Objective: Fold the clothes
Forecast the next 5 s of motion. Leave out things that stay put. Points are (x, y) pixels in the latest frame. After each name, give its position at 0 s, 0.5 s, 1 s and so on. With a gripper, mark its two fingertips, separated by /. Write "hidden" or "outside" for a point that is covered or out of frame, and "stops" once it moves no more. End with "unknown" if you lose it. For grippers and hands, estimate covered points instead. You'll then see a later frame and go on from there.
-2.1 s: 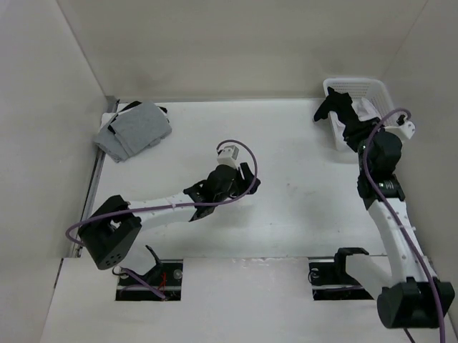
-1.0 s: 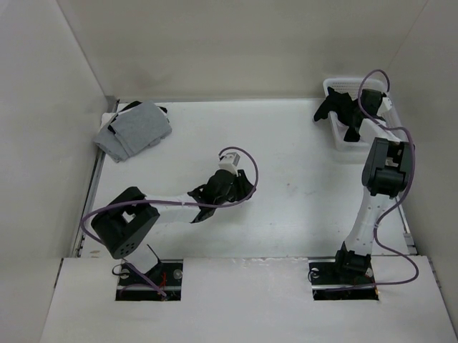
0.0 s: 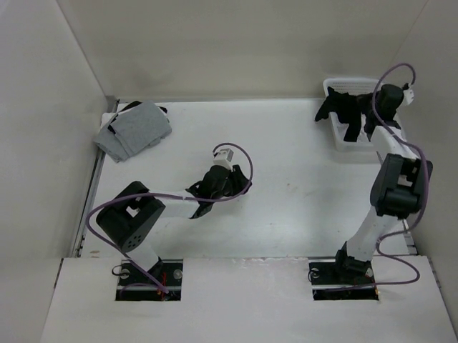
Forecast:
black tank top: (348, 111) (334, 119) (268, 218) (231, 285) (231, 285) (231, 285) (245, 212) (264, 122) (254, 179) stops
robot's left gripper: (243, 182)/(251, 182) (235, 179)/(242, 179) (198, 165)/(206, 162) (193, 176)/(201, 173) (200, 184)/(208, 182) (200, 182)/(208, 180) (200, 177)/(208, 175) (180, 159)/(187, 155) (178, 180)/(185, 175) (206, 200)/(212, 199) (214, 205)/(221, 205)
robot's right gripper: (361, 94)/(361, 94) (355, 51)/(355, 51) (316, 76)/(316, 76) (253, 130)/(256, 131) (242, 247)/(251, 241) (255, 275)/(260, 271) (251, 178)/(251, 178) (256, 94)/(256, 94) (239, 248)/(245, 244) (250, 202)/(254, 202) (260, 185)/(263, 185)

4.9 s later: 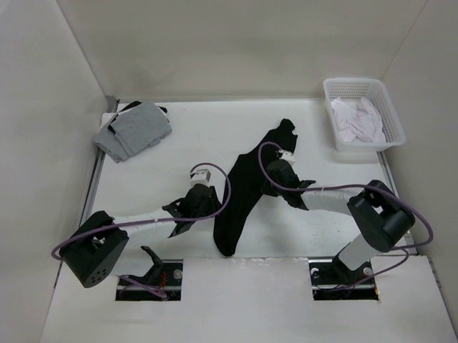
black tank top: (253, 180) (255, 181) (261, 185) (262, 186) (261, 186) (261, 184) (260, 184) (261, 180) (261, 174) (249, 183) (249, 184)
robot's left gripper: (214, 205)/(221, 205) (217, 204)/(222, 204) (216, 201)/(223, 200) (228, 192)/(239, 192) (227, 188)/(228, 189) (214, 145)/(217, 144) (234, 200)/(245, 201) (242, 211)/(245, 212) (210, 159)/(212, 158) (182, 205)/(188, 202) (222, 195)/(229, 195)
robot's right gripper: (259, 185)/(262, 186) (258, 183)/(258, 183) (302, 180)/(302, 180) (300, 197)/(300, 197) (298, 193)/(298, 193) (299, 181)/(299, 181) (296, 195)/(296, 195) (294, 197)/(294, 197) (304, 173)/(304, 173) (295, 202)/(295, 202) (293, 200)/(293, 200)

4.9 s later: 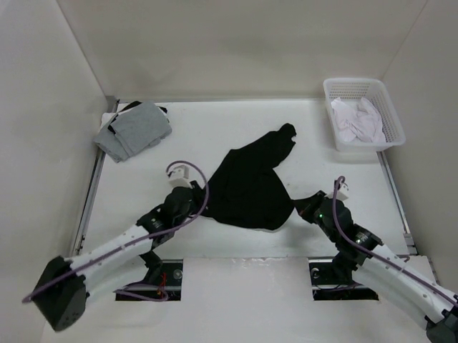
black tank top: (249, 184) (249, 184) (249, 184) (248, 184) (245, 190) (245, 191) (245, 191) (244, 189) (241, 178) (238, 168) (239, 169)
robot's left gripper: (203, 196)/(210, 195) (217, 194)/(224, 195) (215, 195)/(218, 195) (206, 199)/(208, 199) (183, 222)/(191, 220) (188, 230)/(192, 229) (188, 243)/(196, 240) (194, 232)/(196, 232) (170, 184)/(171, 183) (164, 144)/(166, 143) (85, 100)/(86, 100)
robot's right gripper: (294, 200)/(294, 200) (290, 199)/(290, 199) (290, 201)/(290, 201) (298, 195)/(298, 195) (302, 201)/(302, 201) (300, 203)/(300, 203) (295, 200)/(295, 200) (294, 200)/(294, 200) (283, 211)/(283, 211) (300, 170)/(300, 170) (376, 100)/(376, 100)

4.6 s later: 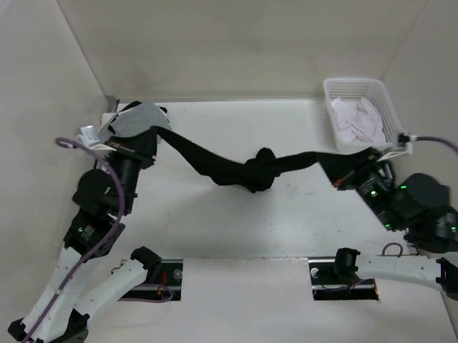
black tank top: (238, 166) (240, 170) (241, 150) (238, 74) (247, 145) (243, 163) (240, 173) (244, 155) stops
robot's left gripper: (152, 128)/(154, 127) (109, 93)/(110, 92) (181, 81)/(182, 80) (152, 34)/(154, 32) (175, 163)/(176, 162) (170, 196)/(172, 195) (192, 130)/(193, 129) (189, 125)/(195, 119) (181, 179)/(187, 172) (185, 173)/(187, 170) (186, 171)/(187, 170)
robot's right gripper: (316, 151)/(316, 151) (362, 95)/(362, 95) (297, 73)/(297, 73) (329, 40)/(329, 40) (307, 184)/(307, 184) (288, 229)/(288, 229) (299, 150)/(299, 150) (297, 130)/(300, 134) (289, 183)/(290, 184) (288, 188)/(291, 192) (288, 189)/(288, 189)

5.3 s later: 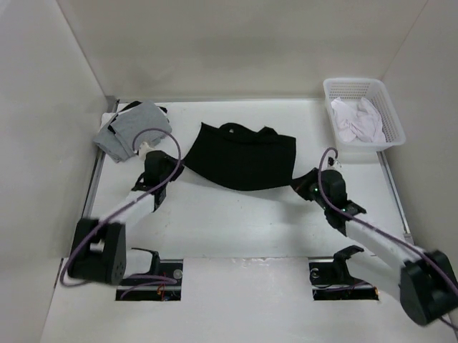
black tank top: (243, 156) (228, 200) (230, 198) (233, 187) (234, 186) (236, 187) (238, 188) (240, 187) (243, 187) stops
robot's left gripper: (182, 162)/(183, 161) (142, 148)/(143, 147) (175, 157)/(176, 156) (174, 151)/(175, 150) (169, 182)/(171, 181) (168, 195)/(172, 191) (181, 191)/(185, 187) (197, 188)/(201, 185) (191, 188)/(195, 184) (186, 191)/(191, 187) (187, 190)/(193, 185)
robot's right gripper: (289, 181)/(289, 181) (315, 172)/(315, 172) (285, 160)/(285, 160) (290, 158)/(290, 158) (291, 193)/(291, 193) (288, 196)/(293, 200) (294, 182)/(294, 182) (278, 162)/(278, 162) (215, 180)/(220, 180) (265, 171)/(265, 171) (310, 182)/(314, 185)

